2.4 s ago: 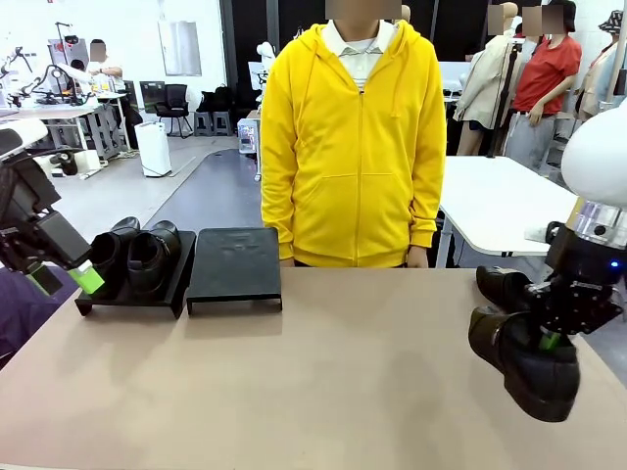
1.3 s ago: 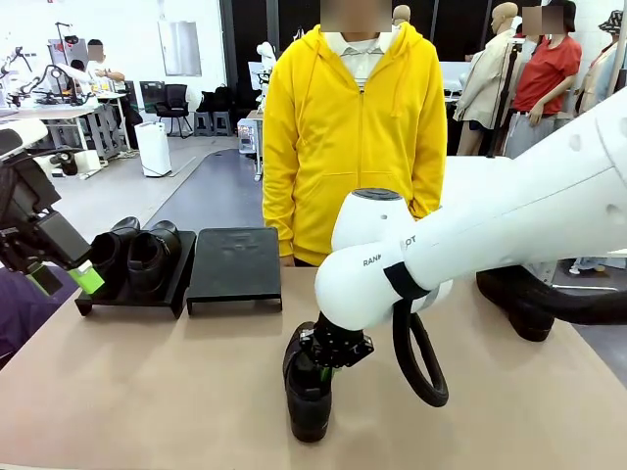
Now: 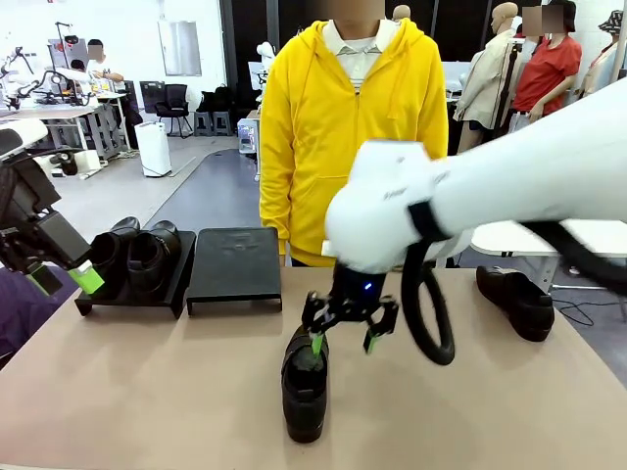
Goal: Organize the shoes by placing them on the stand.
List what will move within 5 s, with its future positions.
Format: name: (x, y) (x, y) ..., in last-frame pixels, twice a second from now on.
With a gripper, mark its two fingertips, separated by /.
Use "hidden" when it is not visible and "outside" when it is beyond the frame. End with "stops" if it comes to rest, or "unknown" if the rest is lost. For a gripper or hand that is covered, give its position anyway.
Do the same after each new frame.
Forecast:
robot's left gripper: (95, 288)/(60, 288) (95, 288)/(60, 288) (95, 287)/(60, 288) (95, 287)/(60, 288) (95, 287)/(60, 288) (148, 295)/(111, 300) (358, 370)/(311, 372) (355, 339)/(309, 340) (362, 351)/(315, 353) (352, 372)/(306, 374) (342, 369)/(304, 371)
robot's right gripper: (364, 355)/(319, 353) (512, 335)/(466, 326) (611, 306)/(575, 282) (606, 310)/(570, 285) stops

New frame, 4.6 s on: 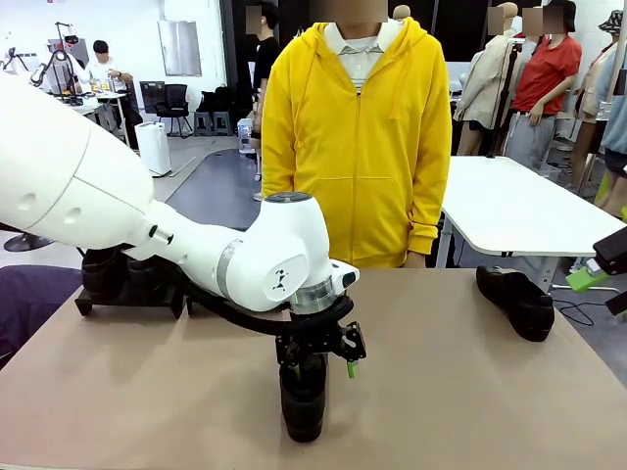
black leather shoe: (304, 382) (302, 381) (301, 380) (300, 368) (261, 321) (189, 263) (186, 266) (190, 265) (198, 258) (207, 251) (213, 251)
robot's left gripper: (351, 371)/(305, 373) (339, 371)/(306, 372) (328, 375)/(318, 375) (324, 371)/(321, 371) (299, 308)/(296, 308) (197, 251)/(193, 252) (201, 256)/(197, 256) (207, 256)/(204, 256) (217, 242)/(215, 242) (221, 242)/(219, 242) (229, 246)/(227, 246)

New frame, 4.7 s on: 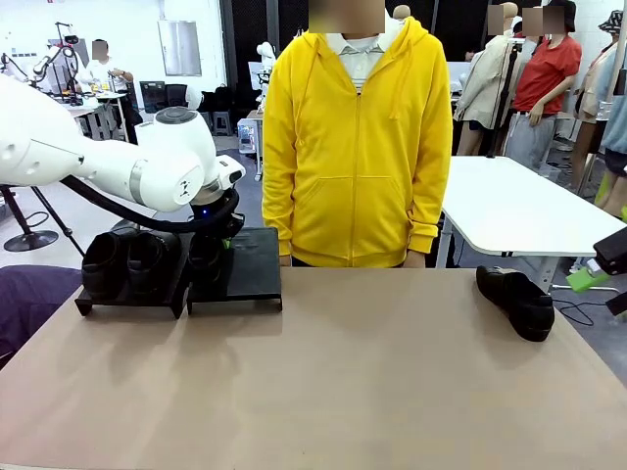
robot's left gripper: (225, 244)/(223, 244) (232, 247)/(226, 247) (243, 237)/(220, 239) (241, 230)/(202, 232) (190, 240)/(142, 251) (112, 283)/(56, 307) (135, 284)/(78, 304) stops
robot's right gripper: (609, 310)/(572, 286) (609, 310)/(572, 286) (609, 310)/(572, 286) (609, 311)/(572, 286) (609, 311)/(572, 286) (609, 311)/(572, 286) (609, 311)/(572, 286) (609, 311)/(572, 286) (572, 318)/(526, 314) (537, 282)/(499, 290) (535, 283)/(497, 290)

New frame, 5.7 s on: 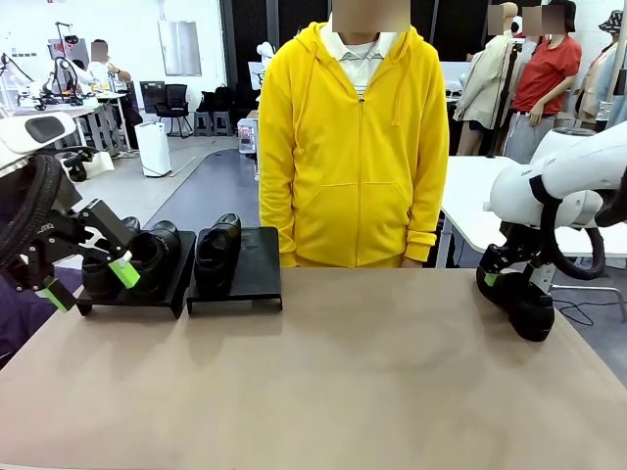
black leather shoe: (516, 303) (516, 303) (516, 303) (516, 303) (518, 302) (569, 283) (578, 280) (524, 301) (469, 321) (380, 345) (352, 356)
robot's right gripper: (526, 278)/(490, 281) (526, 289)/(492, 292) (520, 293)/(494, 295) (511, 297)/(504, 297) (510, 296)/(509, 296) (559, 259)/(557, 259) (601, 267)/(598, 267) (584, 271)/(582, 271) (458, 310)/(455, 310) (353, 342)/(351, 342) (337, 351)/(335, 351)

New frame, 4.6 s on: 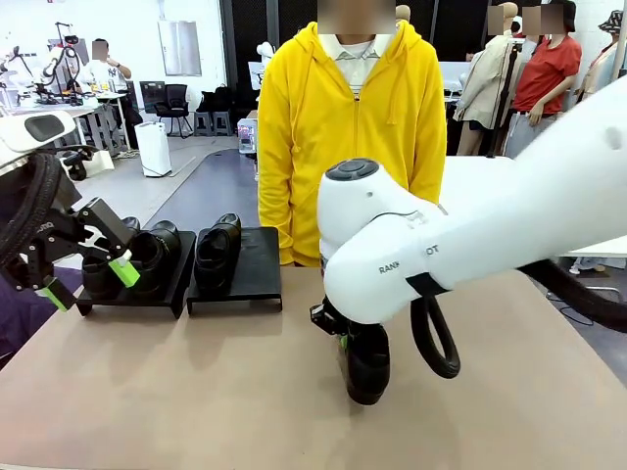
black leather shoe: (362, 350) (350, 357) (345, 360) stops
robot's left gripper: (133, 282)/(76, 302) (133, 282)/(76, 302) (133, 282)/(76, 302) (133, 282)/(76, 302) (133, 281)/(76, 302) (133, 281)/(76, 302) (133, 281)/(76, 302) (133, 281)/(76, 302) (186, 296)/(126, 319) (346, 333)/(295, 346) (337, 329)/(292, 335)
robot's right gripper: (348, 345)/(346, 345) (335, 353)/(333, 353) (334, 352)/(324, 353) (363, 312)/(327, 316) (569, 304)/(532, 316) outside outside/(625, 281) stops

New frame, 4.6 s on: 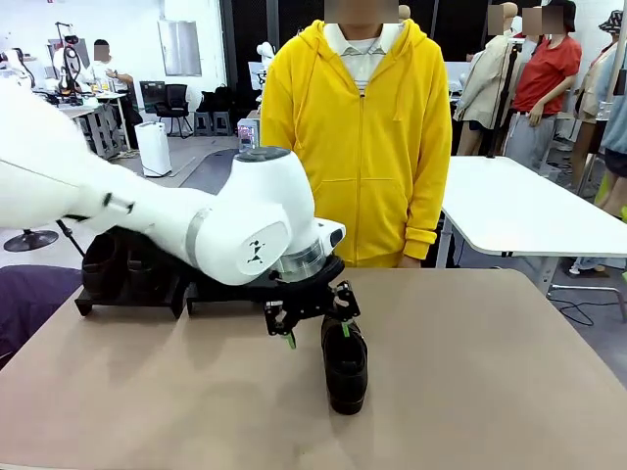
black leather shoe: (345, 360) (345, 360) (345, 360) (345, 360) (345, 360) (334, 319) (313, 251) (229, 239) (245, 232) (246, 235) (246, 238)
robot's left gripper: (347, 331)/(299, 342) (343, 333)/(298, 338) (349, 348)/(304, 352) (343, 354)/(310, 357) (334, 360)/(324, 360) (332, 351)/(331, 351) (301, 259)/(299, 259) (212, 245)/(210, 245) (224, 243)/(222, 244) (229, 239)/(227, 240) (231, 240)/(230, 240)

